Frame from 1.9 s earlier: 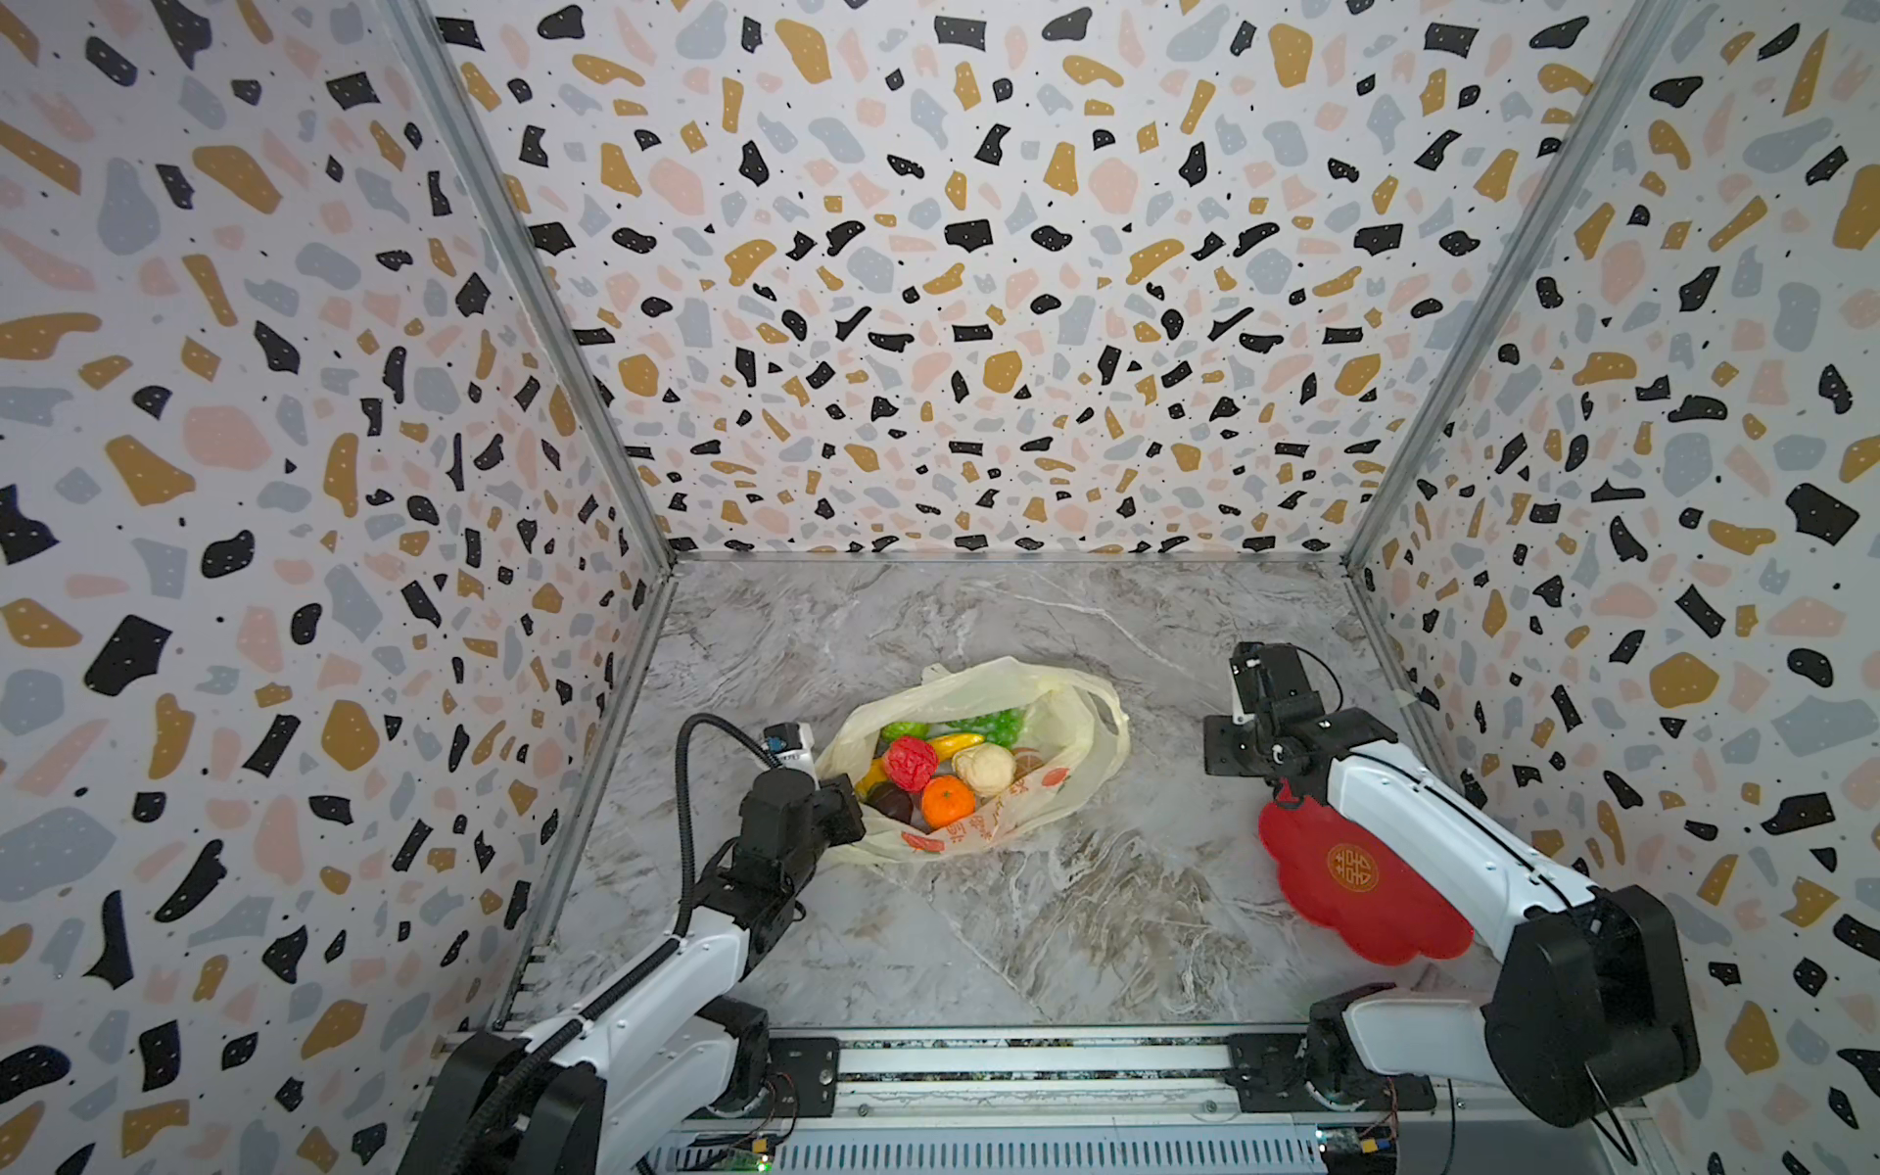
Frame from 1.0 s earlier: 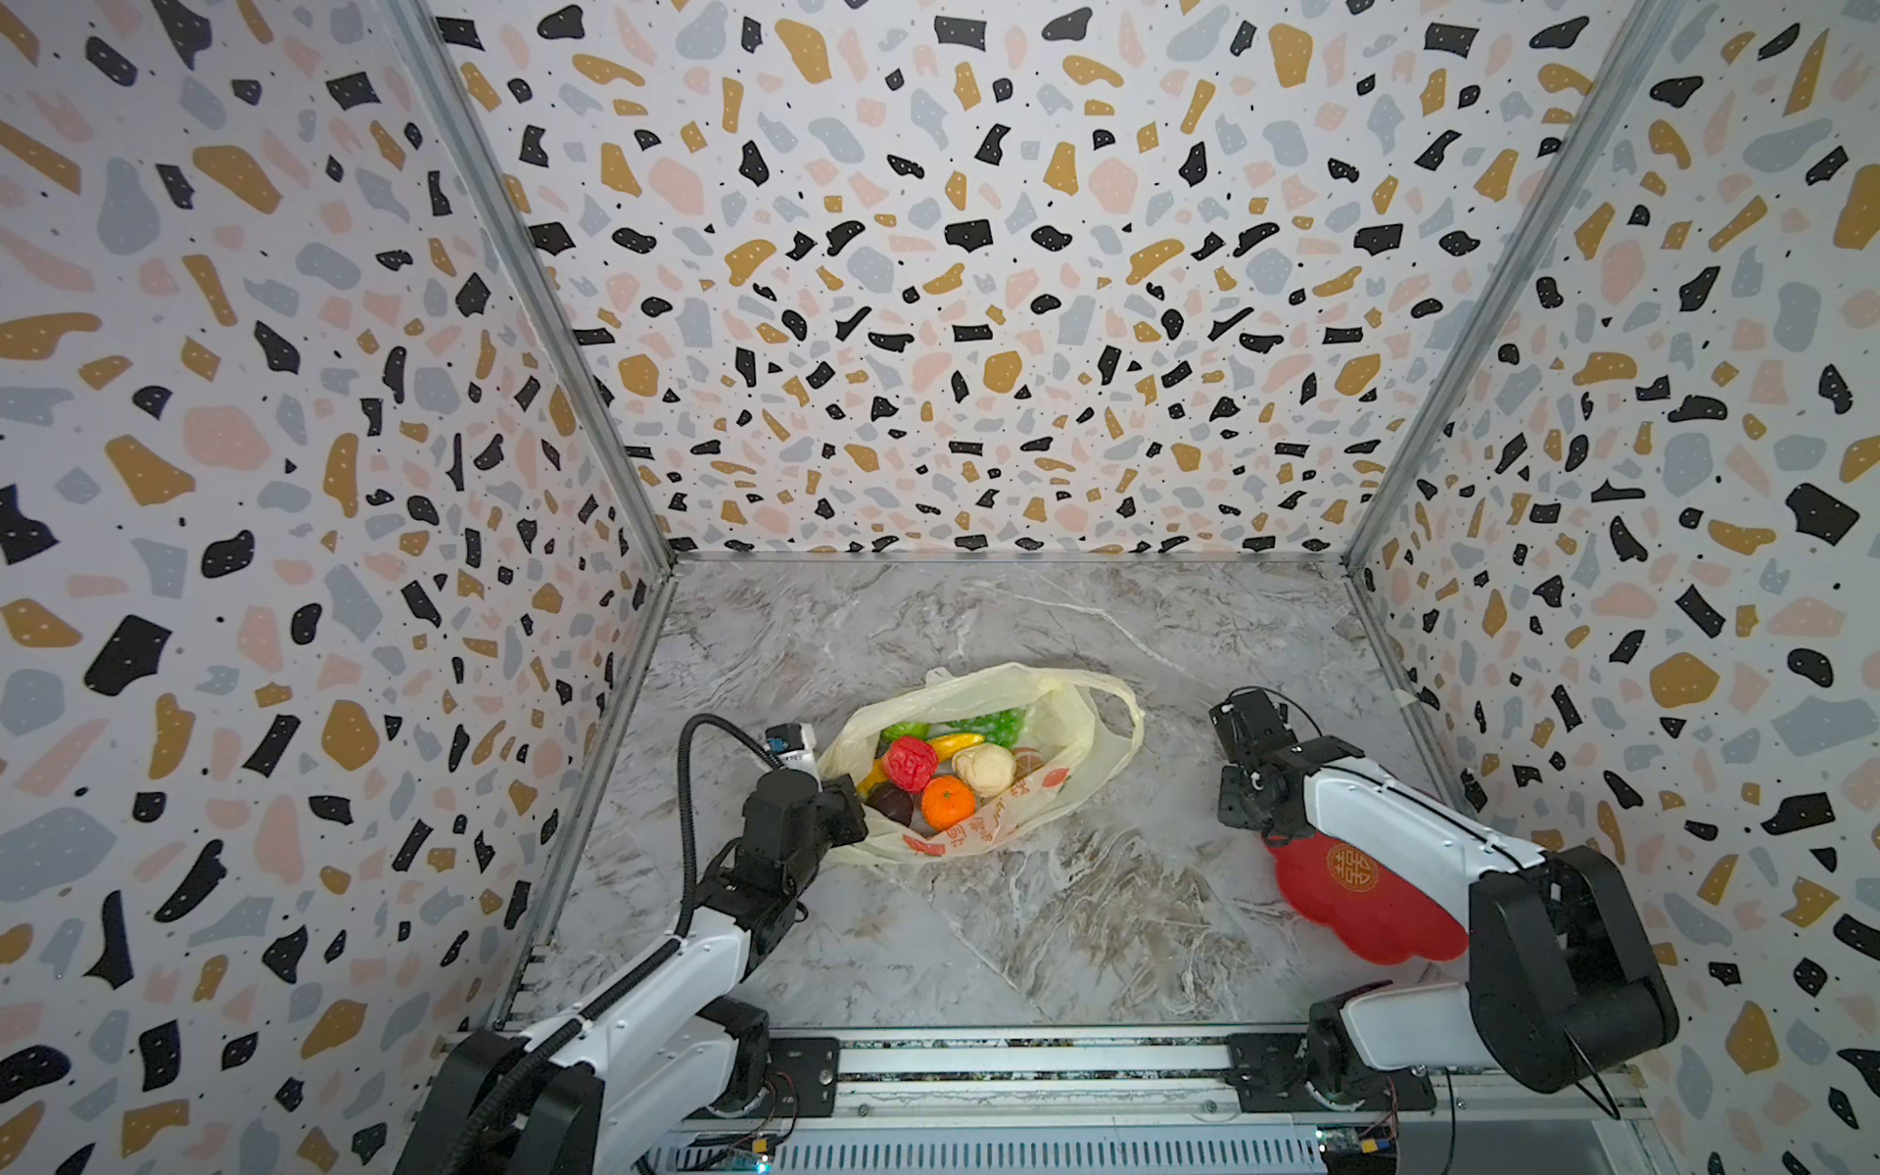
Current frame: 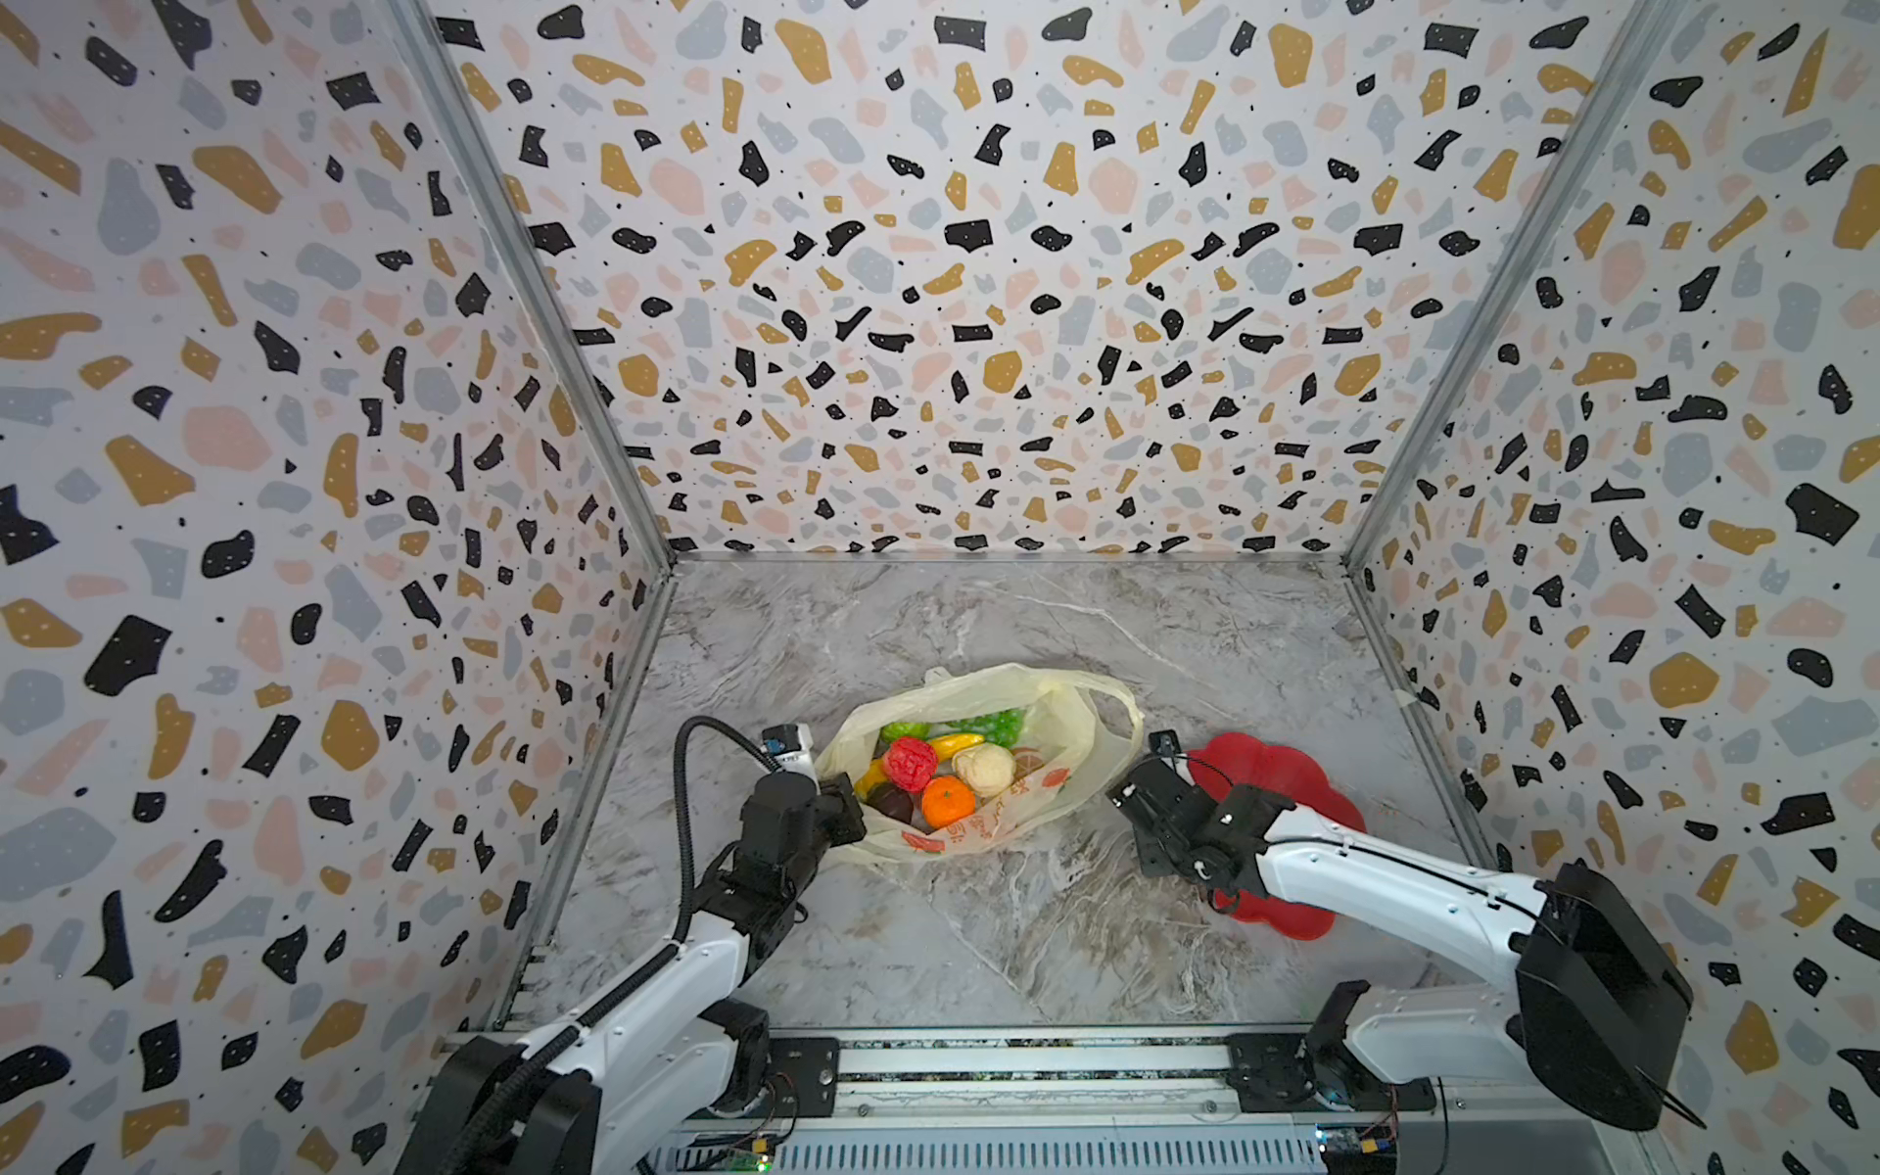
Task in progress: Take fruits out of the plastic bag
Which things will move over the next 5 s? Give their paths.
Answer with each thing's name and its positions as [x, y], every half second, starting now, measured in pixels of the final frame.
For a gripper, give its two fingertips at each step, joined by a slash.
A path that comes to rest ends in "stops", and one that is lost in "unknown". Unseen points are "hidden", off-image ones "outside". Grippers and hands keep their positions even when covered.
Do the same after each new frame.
red flower-shaped bowl: [1266, 837] [1181, 846] [1137, 840] [1111, 836] stops
pale yellow plastic bag: [978, 761] [975, 758] [966, 754] [960, 752] [962, 748] [967, 728] [972, 708] stops
red apple: [911, 764] [911, 764] [911, 764] [911, 764] [914, 760] [930, 743] [946, 726] stops
cream pear: [984, 770] [984, 770] [982, 768] [981, 767] [983, 763] [994, 746] [1005, 728] stops
bumpy green fruit: [902, 740] [902, 740] [902, 740] [902, 740] [904, 736] [915, 715] stops
orange: [946, 799] [946, 799] [946, 799] [946, 799] [949, 795] [963, 777] [978, 758] stops
yellow banana: [920, 755] [920, 755] [920, 755] [920, 755] [922, 751] [937, 731] [952, 711] stops
green grapes: [981, 728] [981, 728] [979, 725] [978, 723] [980, 719] [991, 703] [1002, 687] [991, 693] hidden hidden hidden
dark avocado: [890, 802] [890, 802] [890, 802] [890, 802] [893, 798] [909, 776] [925, 755] stops
robot's left gripper: [849, 775]/[849, 775] [848, 774]/[848, 774] [845, 775]/[845, 775] [841, 774]/[841, 774] [848, 778]/[848, 778] [870, 728]/[871, 727] [877, 715]/[877, 715] [876, 737]/[877, 737] stops
robot's right gripper: [1168, 834]/[1173, 833] [1093, 868]/[1098, 866] [1030, 868]/[1035, 865] [1001, 885]/[1026, 866] [999, 804]/[1031, 779] [1021, 712]/[1046, 700] [1042, 673]/[1067, 663] [973, 711]/[1010, 682] [934, 745]/[968, 708] [922, 738]/[951, 707] [921, 738]/[950, 706]

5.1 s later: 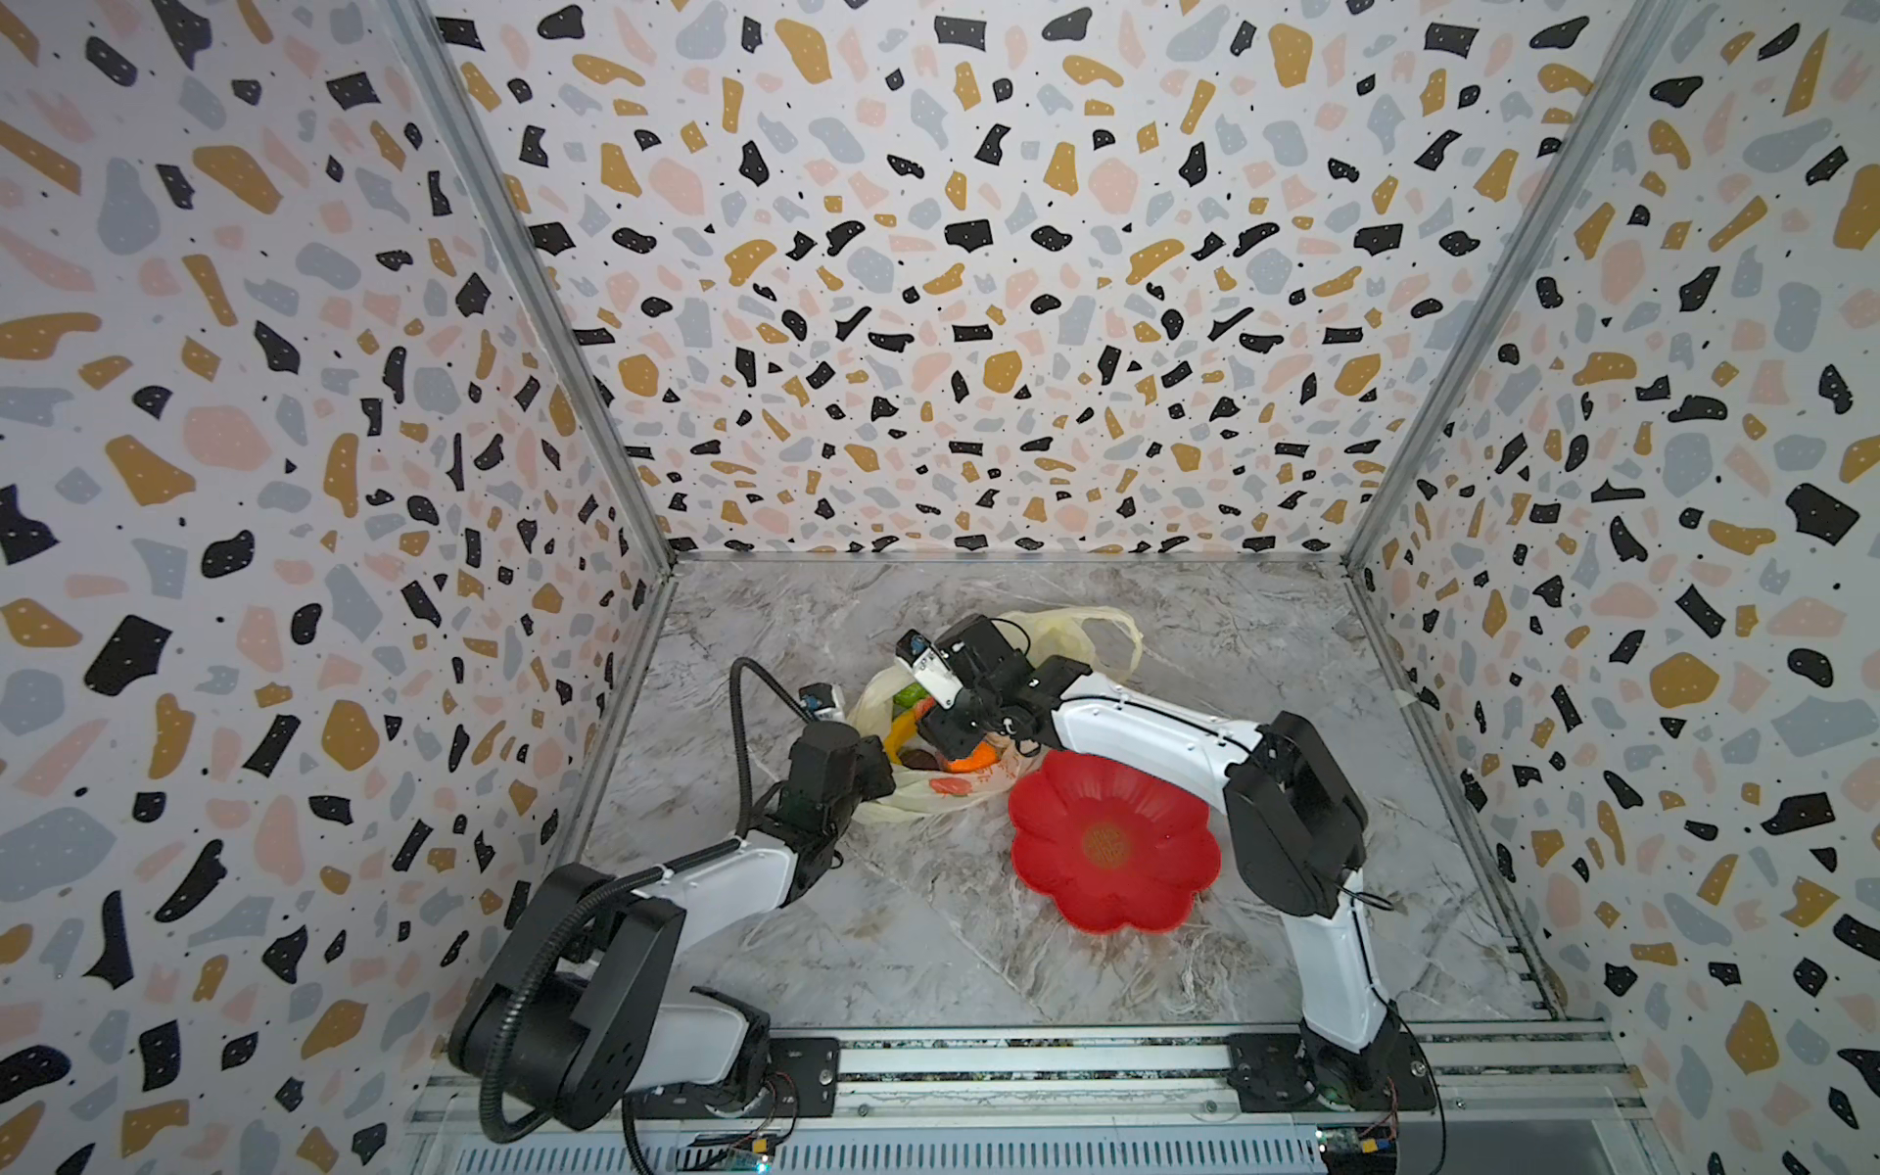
red apple: [946, 720] [1011, 724] [1083, 766] [1118, 807] [1109, 799] [1098, 799] [1093, 804] [1096, 820] hidden [1096, 820] [1096, 820]
robot's right gripper: [921, 730]/[951, 698] [982, 731]/[1017, 697] [1074, 769]/[1115, 746] [1098, 824]/[1140, 811] [1089, 808]/[1133, 799] [1077, 810]/[1121, 800] [1067, 815]/[1117, 801] [1068, 819]/[1125, 804] [1050, 781]/[1110, 763] [984, 718]/[1032, 683] [973, 711]/[1010, 668]

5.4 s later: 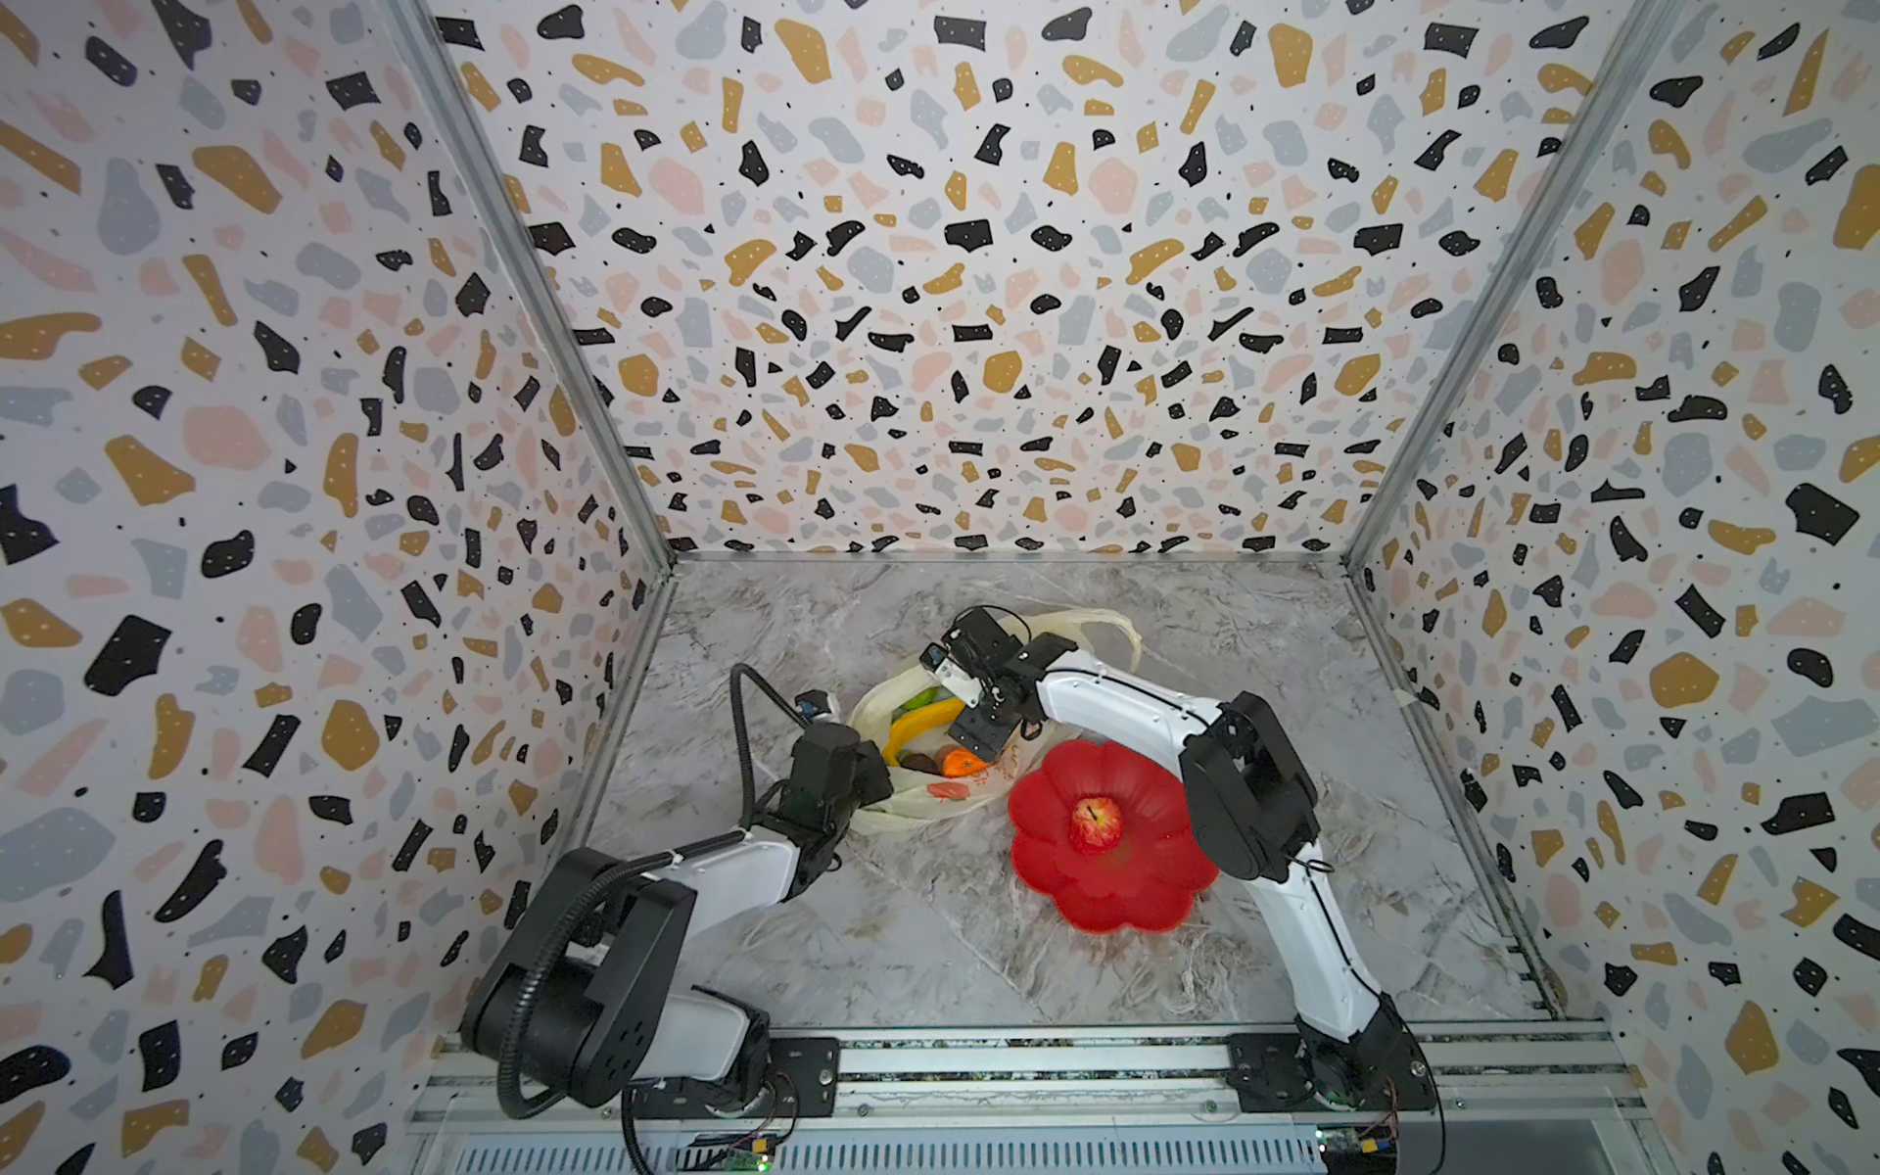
cream pear: hidden hidden hidden [1014, 690] [1091, 720] [1160, 781] [1166, 805] [1148, 806] [1136, 805] [1125, 794] [1122, 791]
robot's right gripper: [970, 740]/[1004, 694] [985, 738]/[1012, 701] [978, 736]/[1002, 702] [977, 703]/[1008, 672] [1060, 717]/[1099, 695] [1144, 785]/[1183, 778] [1144, 806]/[1183, 805] [1128, 806]/[1165, 806] [1111, 805]/[1149, 804] stops

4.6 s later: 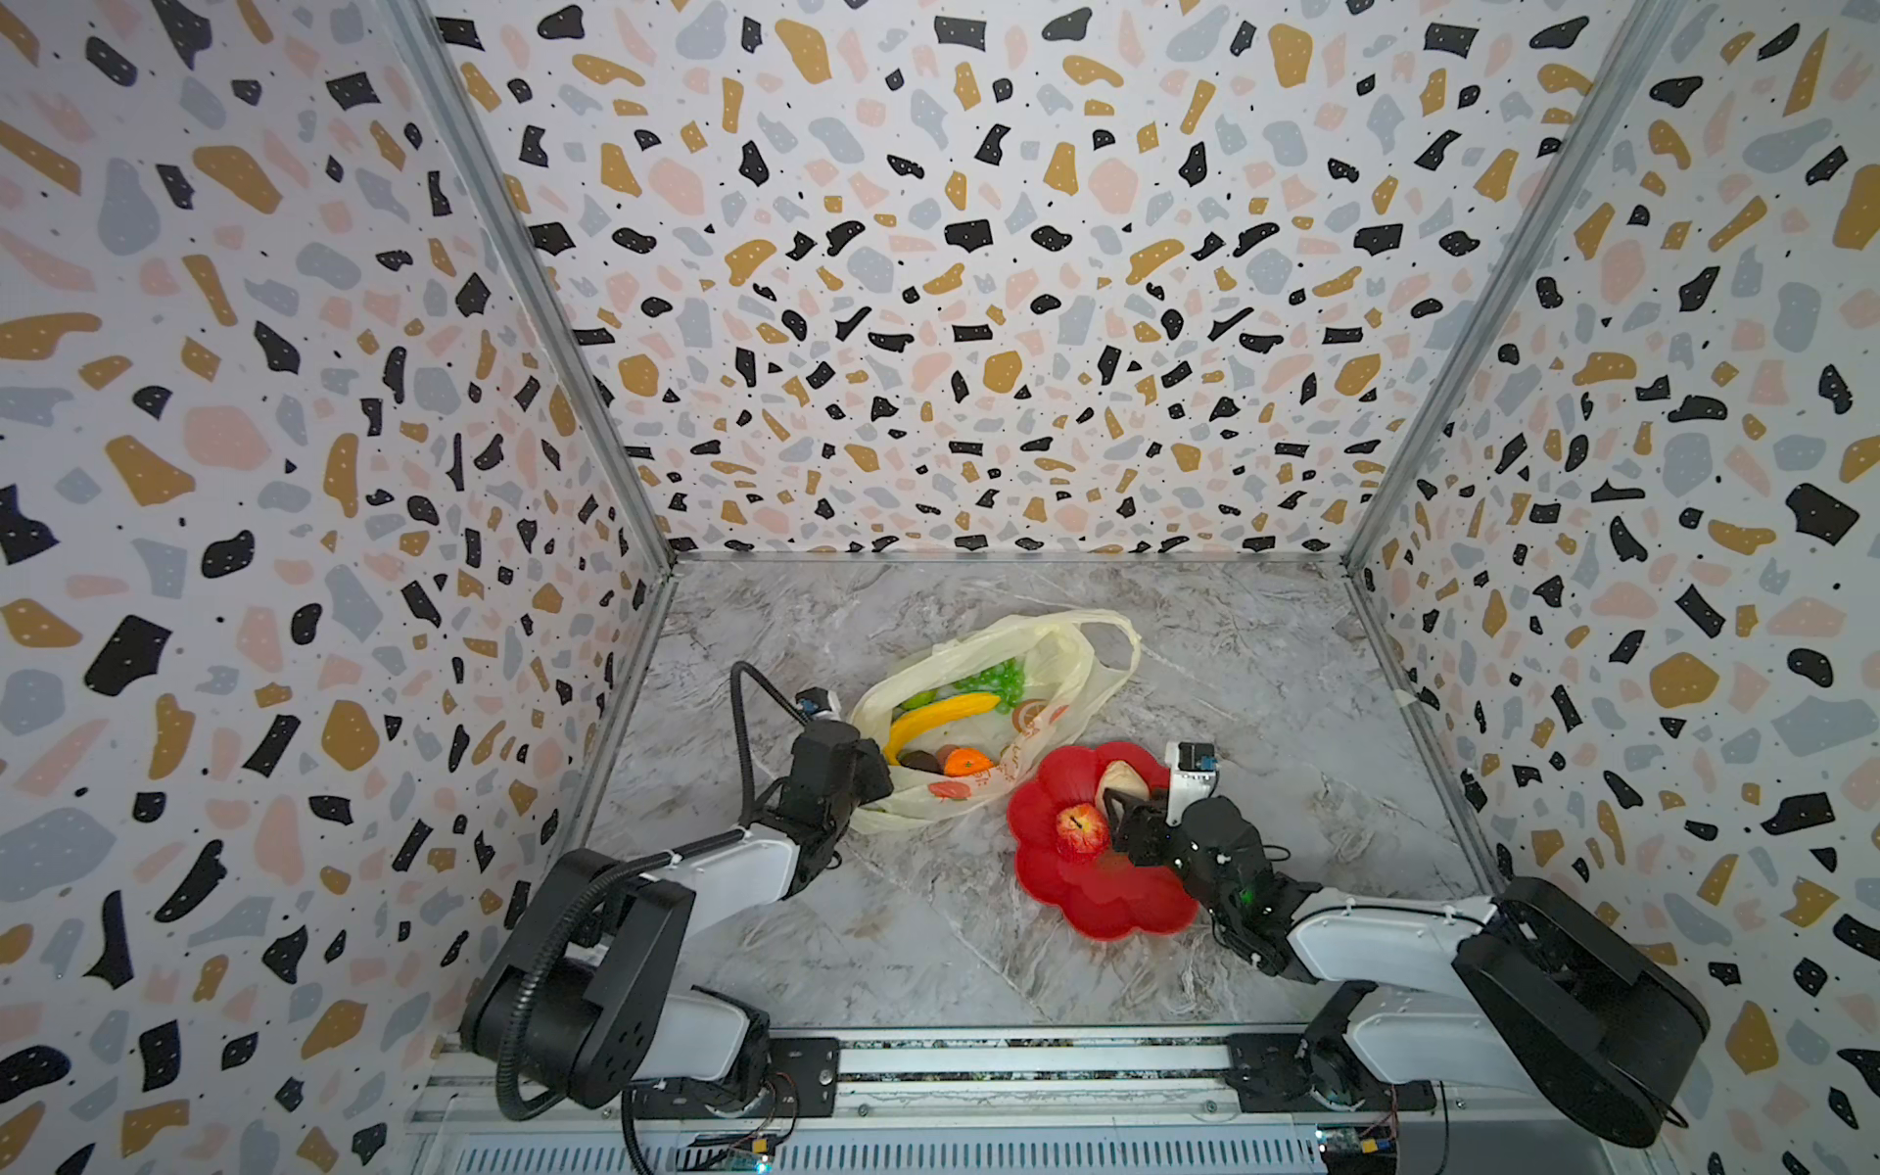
robot's right gripper: [1108, 794]/[1153, 794] [1118, 793]/[1162, 793] [1071, 742]/[1116, 733] [943, 749]/[984, 726] [890, 727]/[930, 706] [870, 703]/[923, 680] [875, 693]/[926, 674] [878, 691]/[921, 675] [871, 696]/[912, 677] [898, 729]/[939, 708] [1006, 763]/[1046, 746]

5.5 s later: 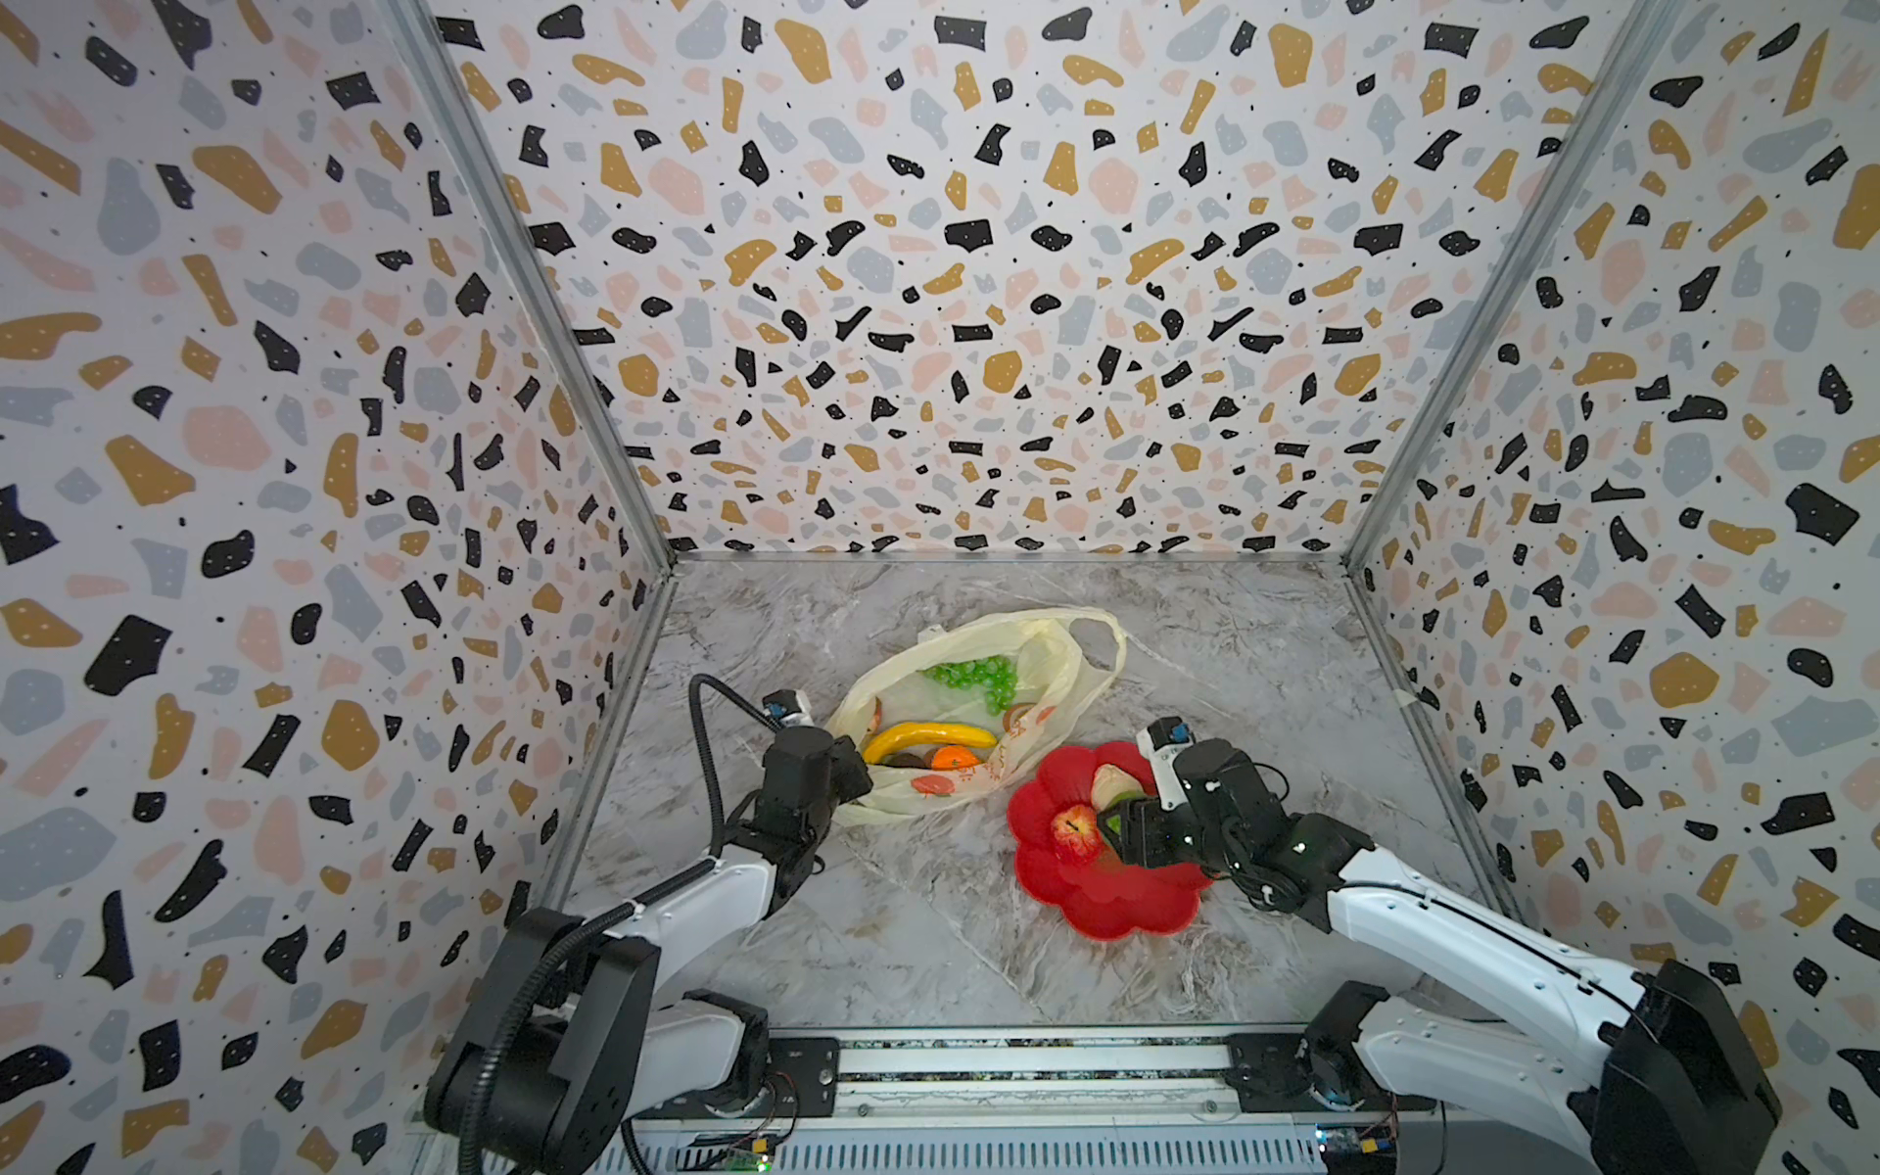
orange: [952, 761] [952, 761] [952, 761] [952, 761] [952, 761] [951, 760] [946, 759] [931, 766] [917, 773] stops
dark avocado: [905, 764] [905, 764] [905, 764] [905, 764] [905, 764] [904, 763] [899, 763] [883, 772] [867, 781] stops
robot's left gripper: [844, 742]/[845, 741] [844, 742]/[845, 741] [843, 742]/[844, 742] [842, 742]/[843, 742] [842, 742]/[843, 742] [841, 742]/[842, 742] [819, 737]/[819, 737] [792, 756]/[816, 744] [809, 793]/[849, 775] [822, 818]/[840, 810] [833, 794]/[840, 791]
robot's right gripper: [1099, 820]/[1140, 814] [1118, 846]/[1160, 844] [1124, 850]/[1168, 849] [1123, 849]/[1167, 847] [1117, 843]/[1171, 838] [1116, 843]/[1177, 836] [1098, 780]/[1161, 774] [949, 765]/[1002, 738] [929, 798]/[975, 762] [924, 801]/[967, 765] [879, 753]/[919, 728]

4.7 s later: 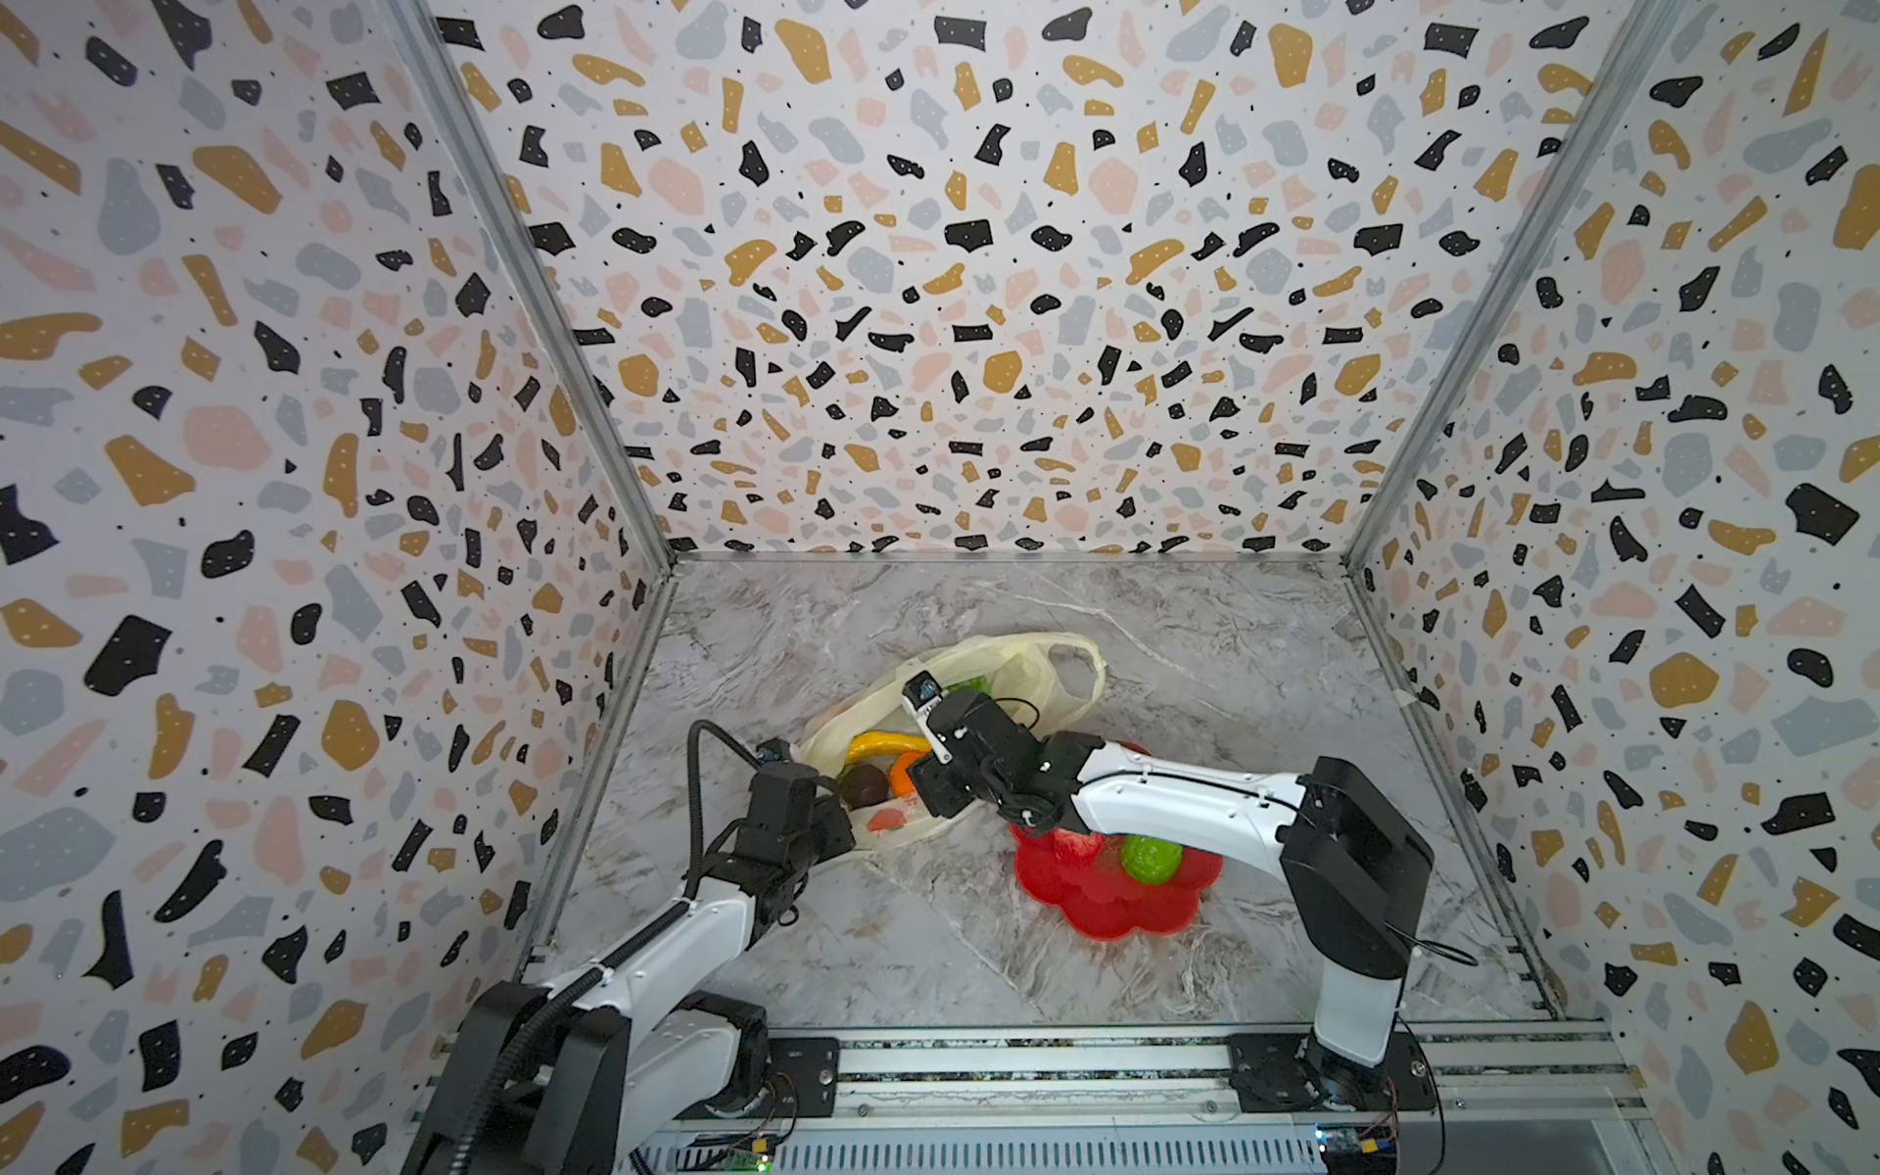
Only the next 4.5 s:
orange: [913, 775] [913, 775] hidden hidden hidden hidden hidden [1056, 814] [1108, 869] [1108, 890]
robot's right gripper: [910, 772]/[950, 742] [883, 766]/[922, 742] [894, 774]/[940, 748] [899, 789]/[940, 765] [896, 789]/[934, 765] [882, 748]/[921, 723] [932, 770]/[971, 743] [1046, 839]/[1087, 814] [1090, 904]/[1133, 885] [1088, 900]/[1131, 890]

